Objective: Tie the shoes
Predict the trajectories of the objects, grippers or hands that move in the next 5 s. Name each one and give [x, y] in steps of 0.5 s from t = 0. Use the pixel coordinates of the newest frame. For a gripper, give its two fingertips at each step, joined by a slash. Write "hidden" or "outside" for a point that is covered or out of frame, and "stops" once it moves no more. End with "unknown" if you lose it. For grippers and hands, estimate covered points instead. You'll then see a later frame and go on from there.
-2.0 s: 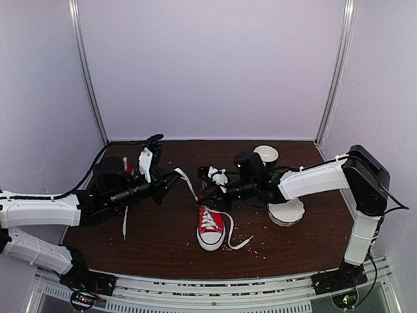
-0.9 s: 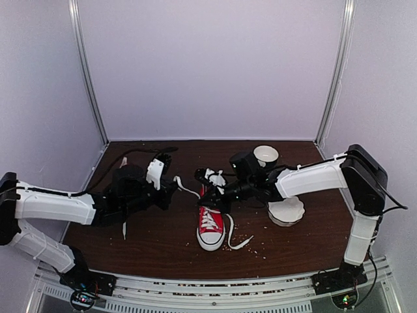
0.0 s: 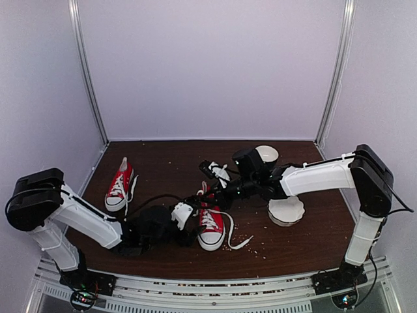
left gripper: [200, 220]/[205, 227] [201, 214]/[208, 220] [198, 205]/[206, 208] [203, 204]/[209, 207] [207, 202]/[209, 204] [204, 202]/[206, 204] [200, 199]/[202, 201] stops
right gripper: [201, 195]/[202, 198] [201, 194]/[203, 197] [200, 193]/[201, 196] [200, 192]/[202, 196] [208, 196]/[209, 199] [231, 207]/[233, 210] [239, 242]/[243, 244] [236, 244]/[241, 246] [212, 164]/[214, 166] [227, 229]/[235, 230] [233, 243]/[240, 245]

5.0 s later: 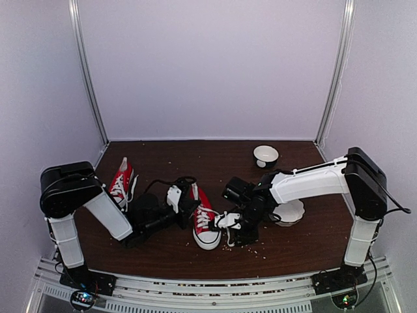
white shoelace: [211, 221] [210, 221] [210, 220] [209, 217] [199, 203] [197, 206] [198, 211] stops
right gripper: [233, 243]/[240, 245] [232, 246]/[237, 248] [233, 243]/[236, 245] [237, 223]/[240, 225] [190, 157]/[192, 159] [173, 173]/[175, 177] [183, 169]/[185, 172] [200, 181]/[203, 184] [195, 190]/[198, 195] [196, 188]/[199, 194] [197, 191]/[200, 197]

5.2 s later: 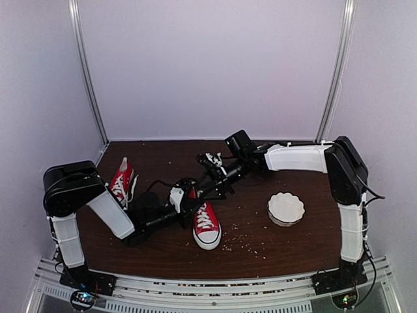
white shoelace: [198, 211] [198, 211] [198, 213] [196, 213] [197, 213] [197, 214] [197, 213] [199, 211] [204, 212] stops
left gripper: [203, 201]/[204, 203] [203, 201]/[204, 203] [192, 196]/[198, 206] [175, 186]/[170, 202] [172, 194]/[170, 210] [171, 204]/[167, 217] [166, 209]/[164, 212] [193, 192]/[195, 194] [220, 205]/[219, 208] [232, 210]/[230, 215] [229, 208]/[228, 213]
right gripper: [197, 193]/[201, 200] [196, 195]/[199, 199] [195, 195]/[197, 198] [195, 194]/[197, 197] [195, 195]/[197, 198] [195, 195]/[197, 198] [195, 193]/[197, 196] [196, 185]/[198, 187] stops

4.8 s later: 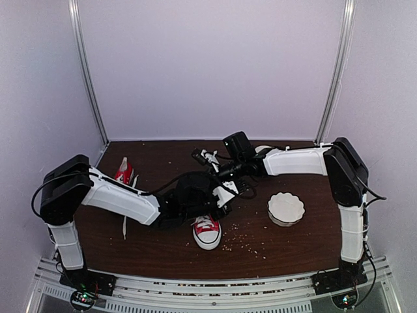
left gripper: [230, 208]/[227, 215] [227, 208]/[228, 212] [220, 207]/[224, 209] [207, 206]/[210, 208] [199, 202]/[201, 205] stops
right gripper: [197, 187]/[199, 190] [197, 188]/[199, 190] [196, 189]/[198, 191] [193, 190]/[195, 194] [191, 192]/[194, 195] [191, 192]/[194, 195] [193, 192]/[195, 196] [203, 188]/[206, 191] [204, 192]/[206, 194] [202, 198]/[205, 201] [203, 201]/[206, 205]

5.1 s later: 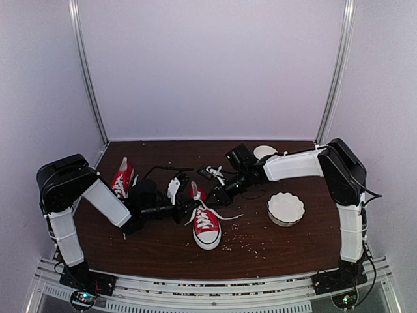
left gripper: [200, 202]/[201, 203] [202, 206]/[203, 208] [202, 205]/[204, 208] [200, 203]/[201, 205] [196, 201]/[198, 207] [194, 200]/[196, 207] [194, 200]/[196, 208] [194, 201]/[196, 208] [193, 201]/[195, 208] [192, 203]/[195, 211] [195, 203]/[202, 215]
right gripper: [203, 202]/[207, 206] [203, 200]/[206, 204] [202, 199]/[205, 203] [202, 199]/[204, 202] [200, 202]/[203, 205] [202, 192]/[205, 196] [202, 193]/[205, 197] [201, 199]/[204, 203] stops

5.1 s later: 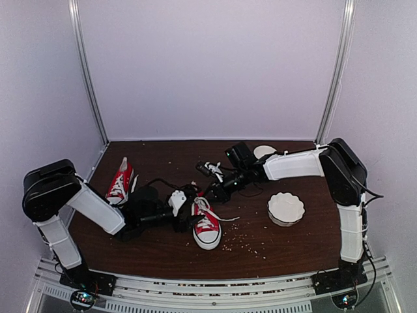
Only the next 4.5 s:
left gripper: [195, 203]/[205, 216] [192, 196]/[199, 207] [192, 196]/[198, 204] [194, 200]/[200, 207] [197, 204]/[202, 210] [196, 206]/[200, 211] [193, 206]/[195, 209] [189, 205]/[190, 208] [184, 207]/[185, 210] [180, 214]/[181, 217]
right gripper: [202, 196]/[205, 201] [202, 196]/[205, 201] [201, 196]/[204, 201] [200, 197]/[203, 201] [199, 197]/[202, 200] [199, 197]/[202, 200] [200, 197]/[203, 199] [203, 197]/[205, 199] [211, 200]/[213, 202] [216, 199]/[218, 202]

